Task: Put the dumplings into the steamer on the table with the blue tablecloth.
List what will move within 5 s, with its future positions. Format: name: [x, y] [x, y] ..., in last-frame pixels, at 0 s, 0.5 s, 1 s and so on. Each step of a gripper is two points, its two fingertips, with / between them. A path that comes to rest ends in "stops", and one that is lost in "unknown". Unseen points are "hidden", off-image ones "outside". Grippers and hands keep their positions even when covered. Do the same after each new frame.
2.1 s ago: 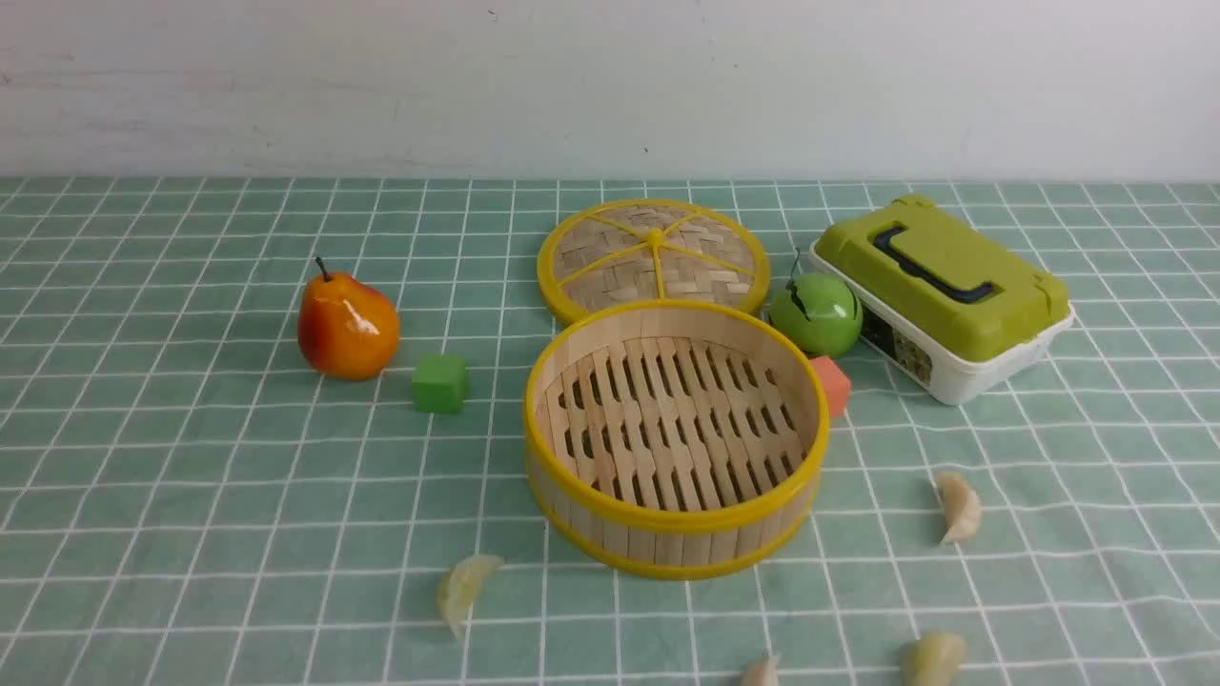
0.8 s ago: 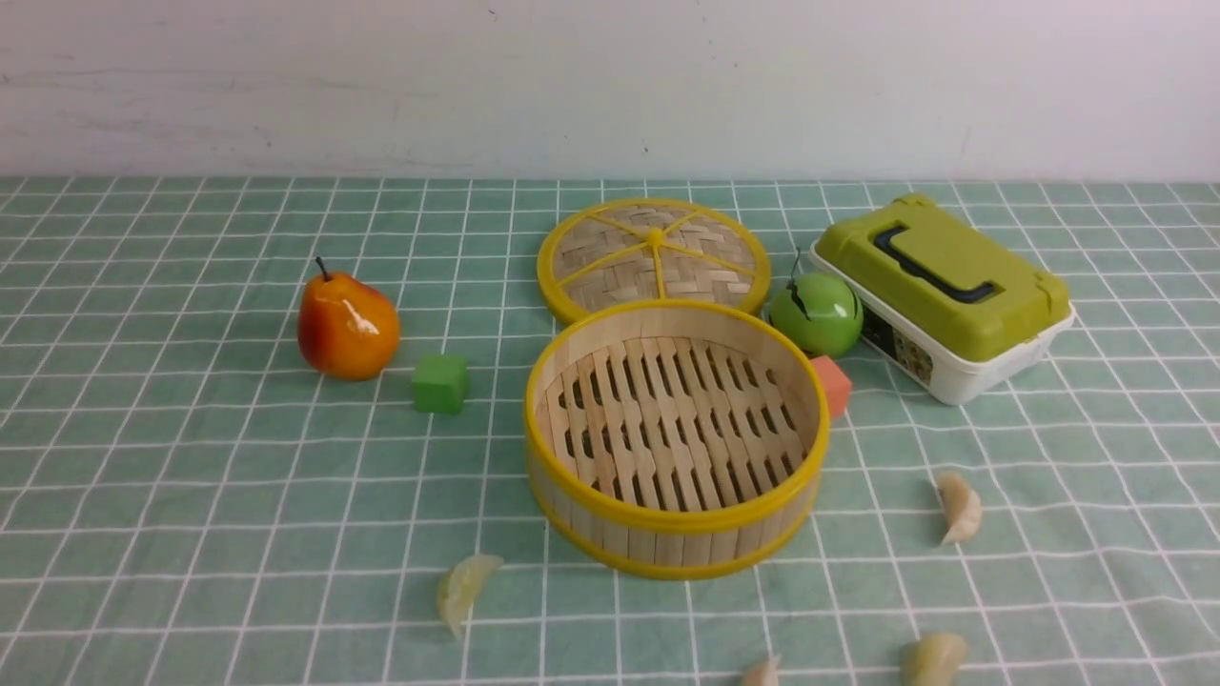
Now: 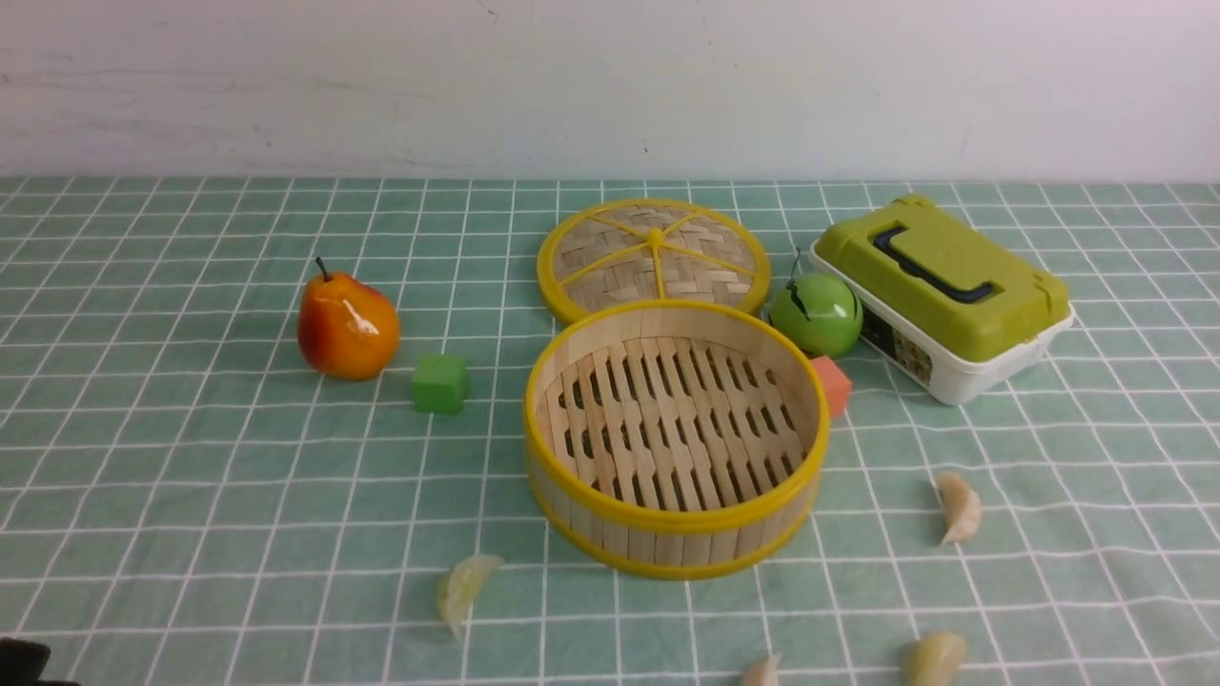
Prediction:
pale green dumpling: [463, 591] [463, 591] [463, 591] [463, 591] [458, 592] [528, 510] [639, 400] [689, 399] [692, 400] hidden hidden
robot's left gripper: outside/[37, 659] [40, 652]/[41, 621] [19, 576]/[19, 576] [282, 563]/[316, 571] [426, 565]/[502, 591] [460, 505]/[489, 513] [675, 395]/[704, 400] [669, 386]/[727, 393] [668, 318]/[759, 339] [724, 665]/outside outside
robot's right gripper: outside outside [1188, 596]/[1188, 596] outside outside/[1062, 684] [1057, 667]/[1059, 663] outside outside [1196, 672]/[1204, 664] outside outside

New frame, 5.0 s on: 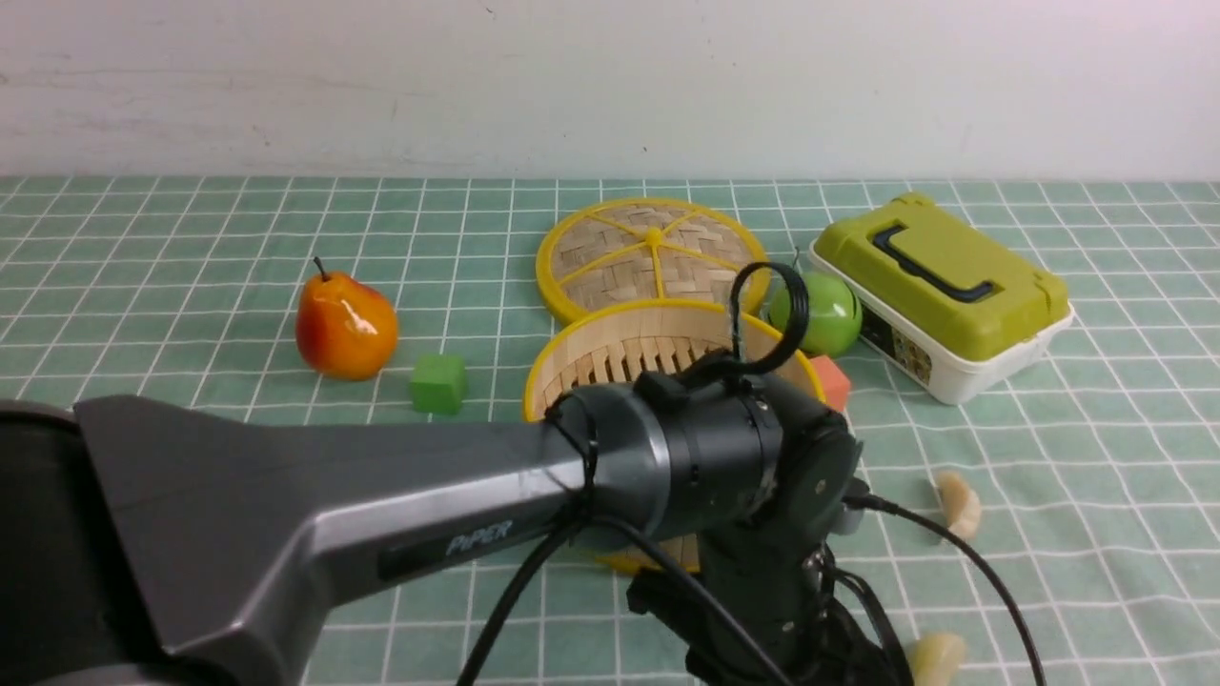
pale green dumpling: [934, 663] [934, 663] [934, 663] [934, 663] [934, 663] hidden [926, 642] hidden [650, 454] stops
white dumpling: [957, 507] [957, 507] [957, 507] [957, 507] [957, 507] [957, 507] [957, 507] [957, 507] [957, 507] [957, 507] [924, 502]
robot's left gripper: outside [647, 370]/[678, 375] [587, 388]/[631, 391] [544, 295]/[588, 303] [376, 348]/[376, 348] [216, 543]/[216, 543] [138, 558]/[138, 559] [29, 627]/[29, 627] [36, 676]/[36, 676] [41, 664]/[44, 665] [56, 634]/[60, 636]
robot's right gripper: outside outside outside [1084, 632]/[1144, 611] [912, 682]/[983, 667] [883, 670]/[941, 667] [828, 519]/[863, 509] [645, 460]/[675, 450] [683, 459]/[762, 423] [929, 485]/[999, 477] [938, 504]/[971, 503]

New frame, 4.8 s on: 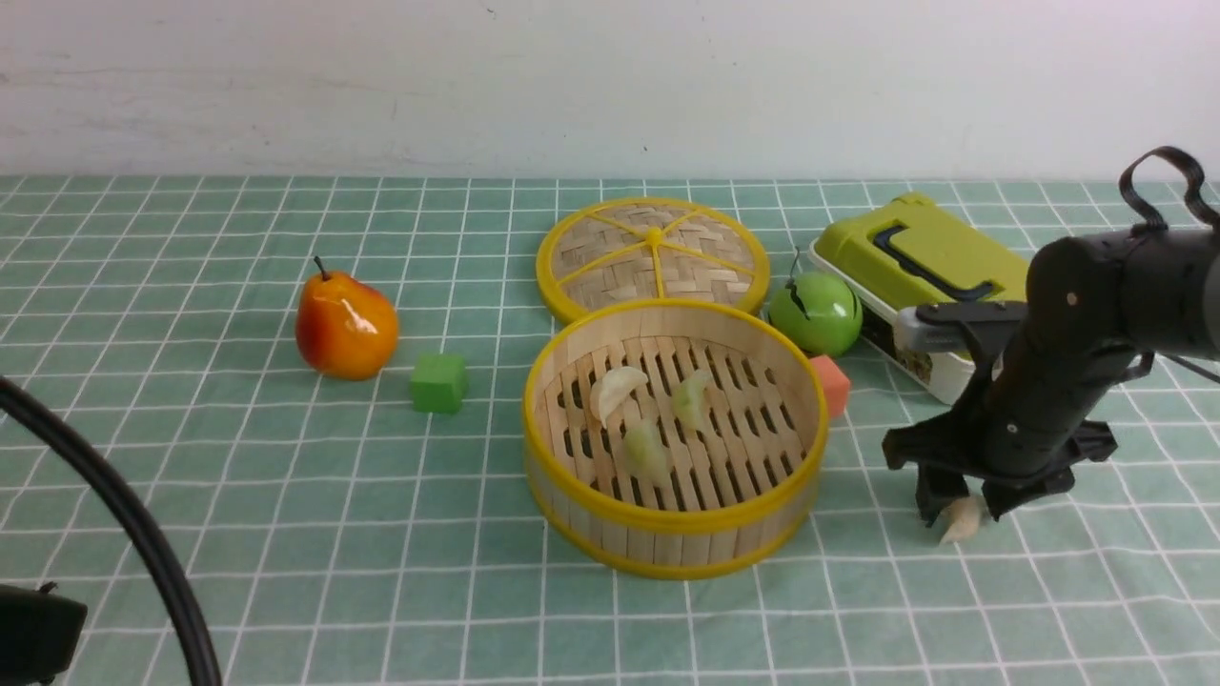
white dumpling: [957, 507] [874, 494] [790, 480] [707, 467] stops
robot's left gripper: [56, 635]/[60, 637] [54, 633]/[61, 636] [60, 617]/[68, 620] outside outside outside outside outside outside outside outside
robot's right gripper: [924, 505]/[988, 501] [899, 391]/[928, 385] [693, 458]/[721, 447] [718, 371]/[764, 356] [966, 348]/[966, 348] [1104, 363]/[1105, 363] [1127, 429]/[1128, 428] outside outside stops

